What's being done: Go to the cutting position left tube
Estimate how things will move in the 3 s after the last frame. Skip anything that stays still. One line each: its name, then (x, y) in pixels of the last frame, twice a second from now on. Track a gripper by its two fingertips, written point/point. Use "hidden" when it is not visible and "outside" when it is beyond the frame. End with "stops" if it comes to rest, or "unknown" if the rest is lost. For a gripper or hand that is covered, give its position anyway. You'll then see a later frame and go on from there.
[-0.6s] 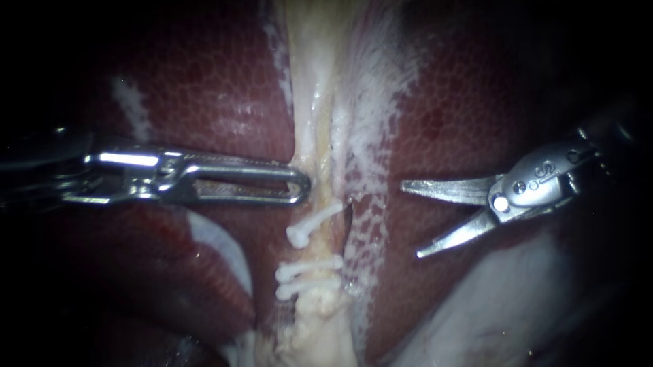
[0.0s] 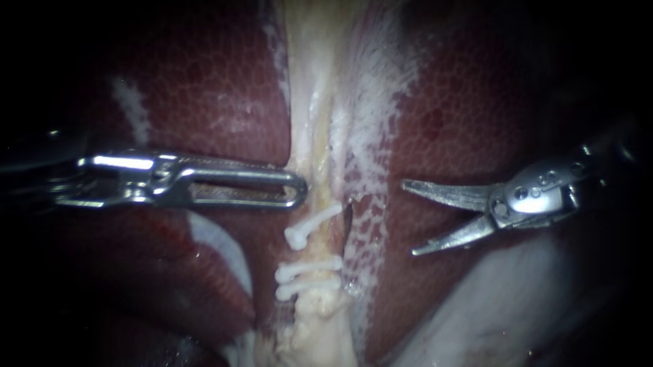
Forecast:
pale duct with white clips: (315, 220) (303, 224) (290, 228) (286, 230) (286, 230) stops
left gripper: (305, 186)/(304, 195) (282, 184)/(281, 195) (260, 182)/(259, 195) (254, 183)/(253, 197) stops
right gripper: (402, 183)/(412, 253) (367, 211)/(380, 276) (332, 239)/(347, 299) (311, 241)/(322, 298) (306, 247)/(301, 299) (303, 254)/(281, 298) (295, 255)/(265, 291)

